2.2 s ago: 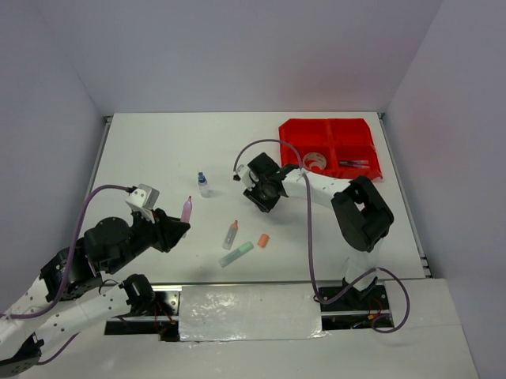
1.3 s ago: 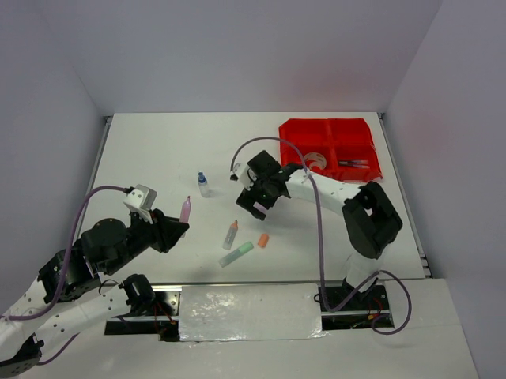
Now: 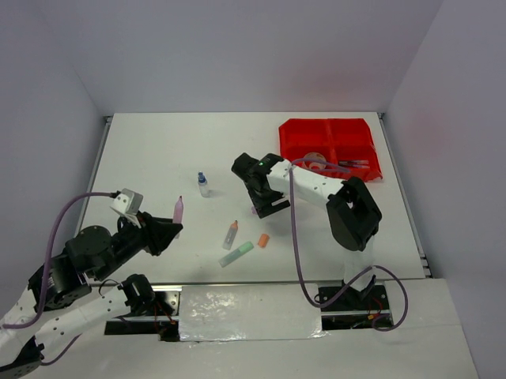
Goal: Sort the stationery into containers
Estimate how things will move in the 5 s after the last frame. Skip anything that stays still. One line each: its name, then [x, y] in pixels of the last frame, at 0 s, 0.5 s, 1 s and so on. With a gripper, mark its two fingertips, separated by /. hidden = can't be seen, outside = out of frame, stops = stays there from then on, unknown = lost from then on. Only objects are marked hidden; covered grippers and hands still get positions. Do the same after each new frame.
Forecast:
pink highlighter: [178, 216] [177, 217] [179, 218] [179, 218] [191, 218] [227, 224] [242, 234] [236, 235] [236, 233] [235, 232] [233, 230]
pink highlighter cap: [258, 211] [258, 211] hidden hidden hidden [236, 170] [250, 183] [256, 198] [246, 208] [244, 208] [238, 212]
robot's left gripper: [175, 221]/[182, 224] [175, 221]/[181, 225] [176, 223]/[182, 226] [176, 223]/[183, 226] [182, 222]/[188, 225] [222, 227]/[227, 231] [240, 239]/[240, 246] [236, 236]/[236, 244] [236, 235]/[237, 243] stops
robot's right gripper: [255, 194]/[263, 215] [255, 198]/[263, 217] [259, 207]/[265, 220] [261, 207]/[261, 209] [255, 168]/[258, 172] [232, 169]/[235, 166] [247, 184]/[248, 178] [256, 196]/[255, 191] [243, 209]/[242, 203] [242, 209]/[241, 203] [236, 213]/[234, 207]

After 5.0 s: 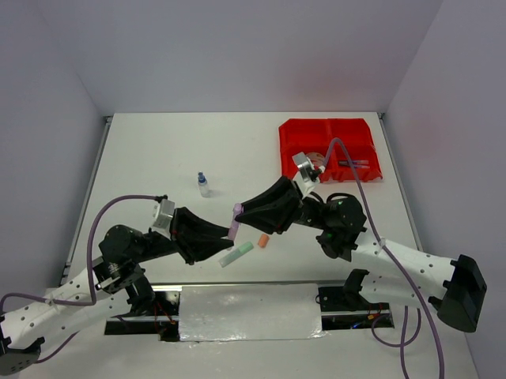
pink highlighter cap: [237, 212] [234, 216] [231, 219] [230, 220] [230, 217] [228, 215] stops
robot's left gripper: [233, 233]/[234, 241] [231, 234]/[231, 242] [230, 236]/[230, 245] [229, 234]/[230, 243] [228, 231]/[229, 240] [227, 231]/[228, 240] [228, 231]/[230, 240] [228, 223]/[231, 237] [232, 217]/[236, 239] [240, 230]/[241, 239] [238, 230]/[239, 240]
robot's right gripper: [236, 215]/[234, 208] [232, 219]/[230, 213] [228, 225]/[226, 218] [226, 230]/[223, 218] [228, 234]/[223, 216] [225, 233]/[222, 218] [223, 230]/[221, 221] stops

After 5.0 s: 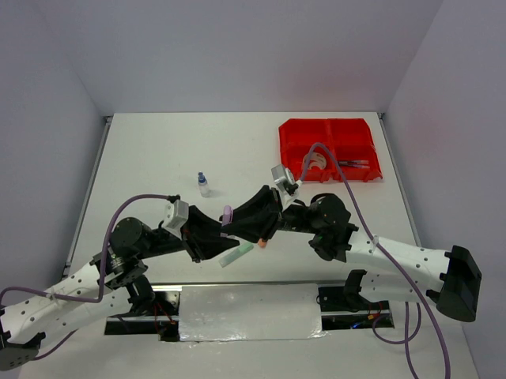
pink highlighter: [225, 226] [222, 226] [215, 224] [218, 223] [221, 223] stops
pink highlighter cap: [227, 213] [223, 213] [215, 210] [218, 210] [222, 210] stops
robot's right gripper: [220, 227]/[220, 219] [221, 231]/[219, 220] [229, 240]/[227, 210] [220, 207]/[221, 193] [216, 214]/[216, 196] [216, 213]/[216, 203] [215, 211]/[215, 202] [215, 226]/[216, 208] [216, 229]/[216, 205] [216, 220]/[216, 194] [214, 214]/[214, 201]

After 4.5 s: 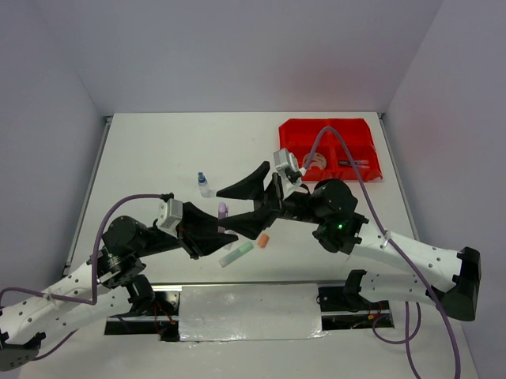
pink highlighter: [222, 222] [222, 221] [224, 222] [228, 226] [226, 223] [225, 217] [246, 204] [275, 182] [309, 151] [341, 150] [355, 152]
pink highlighter cap: [222, 208] [222, 208] [225, 209] [230, 215] [229, 213] [228, 206] [251, 191] [284, 165] [306, 134] hidden hidden
robot's left gripper: [237, 226]/[238, 236] [237, 226]/[238, 236] [235, 225]/[237, 235] [240, 233]/[241, 243] [234, 231]/[237, 241] [233, 221]/[237, 230] [230, 195]/[244, 216] [199, 186]/[227, 190] [167, 184]/[196, 184] [151, 182]/[181, 179] [140, 187]/[170, 183]
robot's right gripper: [216, 220]/[216, 194] [214, 214]/[214, 201] [216, 214]/[215, 204] [224, 224]/[221, 215] [219, 223]/[217, 215] [219, 211]/[218, 203] [239, 197]/[242, 192] [281, 161]/[286, 160] [311, 124]/[318, 125] [350, 130]/[357, 132] [361, 130]/[368, 133]

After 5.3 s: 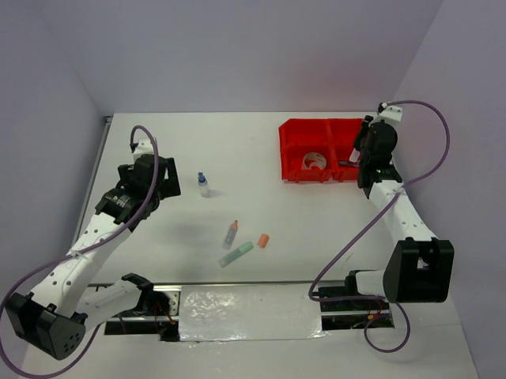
pink highlighter: [356, 152] [353, 152] [347, 149] [328, 135] [310, 125] [301, 133] [296, 138] stops
robot's left gripper: [140, 187]/[170, 182] [138, 186]/[169, 181] [139, 186]/[169, 181] [137, 186]/[167, 180] [137, 185]/[168, 180] [139, 185]/[170, 181] [154, 187]/[183, 186] [200, 213]/[225, 218] [211, 236]/[230, 241] [221, 237]/[230, 240] [227, 236]/[233, 238]
robot's right gripper: [362, 130]/[369, 133] [359, 130]/[366, 132] [350, 127]/[357, 129] [334, 116]/[339, 119] [319, 103]/[324, 106] [303, 102]/[318, 110] [290, 90]/[315, 96] [295, 147]/[321, 151] [292, 184]/[313, 185] [292, 191]/[312, 191] [290, 196]/[312, 197]

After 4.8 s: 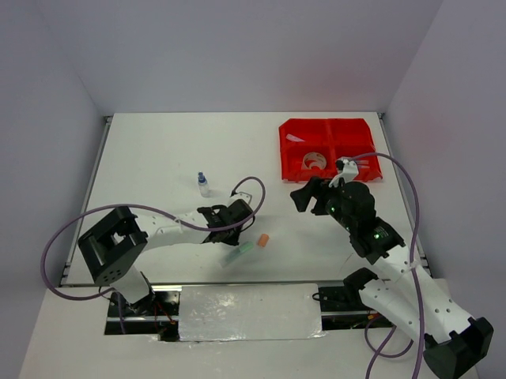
orange highlighter: hidden [229, 205] [199, 203] [180, 210] [182, 212] [188, 214] [220, 220] [242, 230] [244, 237] [241, 237] [239, 236]
orange highlighter cap: [263, 240] [263, 240] [263, 240] [263, 240] hidden hidden [275, 168] [267, 180] [252, 202] [251, 216] [247, 219]
robot's left gripper: [228, 236]/[234, 239] [222, 215]/[229, 216] [192, 211]/[199, 214] [179, 219]/[185, 222] [180, 221]/[186, 224] [180, 222]/[186, 225] [204, 222]/[209, 225] [249, 234]/[249, 241] [245, 239]/[244, 247] [241, 239]/[241, 248] [240, 238]/[239, 247]
robot's right gripper: [291, 193]/[312, 193] [286, 202]/[306, 208] [260, 213]/[278, 217] [258, 227]/[275, 231] [259, 234]/[272, 238] [264, 235]/[270, 237] [260, 176]/[266, 176] [266, 171]/[268, 163] [249, 198]/[248, 189] [249, 215]/[247, 206] [246, 216]/[244, 206]

